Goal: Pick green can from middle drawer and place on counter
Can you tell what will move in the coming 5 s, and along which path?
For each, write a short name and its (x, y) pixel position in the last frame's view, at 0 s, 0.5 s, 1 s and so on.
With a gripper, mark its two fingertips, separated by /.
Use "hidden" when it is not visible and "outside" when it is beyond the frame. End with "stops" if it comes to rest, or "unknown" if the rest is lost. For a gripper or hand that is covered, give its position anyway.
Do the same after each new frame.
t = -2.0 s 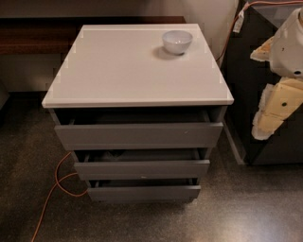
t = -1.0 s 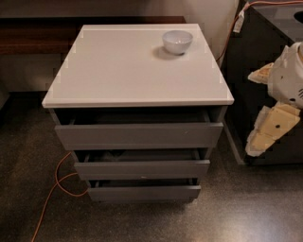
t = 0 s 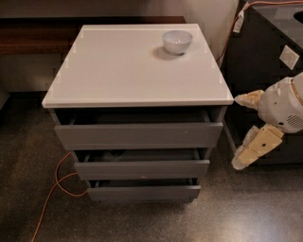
robot gripper: (235, 99)/(236, 166) (217, 112)/(220, 177) (199, 126)/(204, 188) (183, 141)/(187, 200) (171, 149)/(174, 208) (167, 151)/(169, 210) (162, 153)/(165, 211) (162, 156)/(163, 212) (162, 158)/(162, 211) (162, 158)/(160, 208) (163, 155)/(161, 202)

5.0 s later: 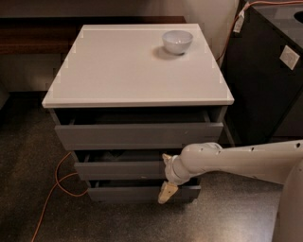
gray middle drawer: (142, 164) (142, 164) (142, 164) (142, 164) (142, 166) (142, 168) (142, 171) (142, 173) (142, 173) (142, 175) (142, 177)
green can: (114, 149) (114, 149) (114, 149) (114, 149) (114, 151) (113, 153) (112, 156) (112, 159) (111, 160) (111, 163) (111, 165)
robot gripper: (163, 155)/(161, 202) (165, 151)/(162, 196) (165, 151)/(161, 190) (164, 152)/(160, 184) (163, 158)/(160, 180) (162, 165)/(161, 177) (161, 172)/(160, 179) (158, 175)/(158, 182) (157, 177)/(156, 183) (155, 180)/(154, 187) (153, 184)/(152, 191)

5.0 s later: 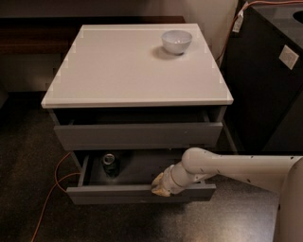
gray middle drawer: (142, 177) (141, 181) (141, 184) (141, 187) (141, 190) stops
green can: (111, 165) (110, 172) (109, 177) (108, 182) (108, 187) stops
red can: hidden hidden (143, 151) (144, 155) (144, 158) stops
robot gripper: (153, 184)/(152, 191) (146, 191)/(146, 198) (139, 199)/(139, 205) (134, 204)/(135, 209) (130, 210)/(130, 214) (127, 210)/(127, 218) (129, 202)/(128, 224) (134, 190)/(131, 221) (139, 178)/(134, 219) (142, 168)/(134, 214) (137, 160)/(128, 202)

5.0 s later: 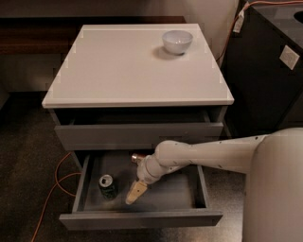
green can: (108, 187) (108, 187) (108, 187) (108, 187) (107, 185) (104, 184) (101, 187) (101, 187) (106, 181) (108, 178) (102, 172)
robot gripper: (137, 160)/(128, 202) (129, 159)/(122, 200) (121, 158)/(114, 199) (114, 161)/(109, 198) (110, 168)/(105, 193) (106, 175)/(103, 191) (102, 177)/(99, 196) (103, 176)/(99, 197) (107, 169)/(104, 190) (110, 165)/(107, 186) (103, 160)/(101, 181)

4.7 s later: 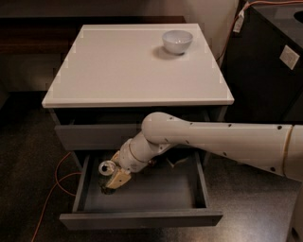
green can: (108, 178) (99, 169) (95, 157) (96, 142) (99, 122) (102, 100) (105, 83) (109, 68) (116, 65) (120, 67) (124, 69)
robot gripper: (110, 165)/(107, 186) (100, 157)/(98, 179) (96, 145)/(94, 168) (97, 130)/(94, 153) (101, 109)/(98, 132) (105, 87)/(101, 109) (107, 70)/(103, 91) (112, 55)/(107, 75) (118, 52)/(113, 71) (122, 53)/(117, 72) (125, 55)/(120, 72)

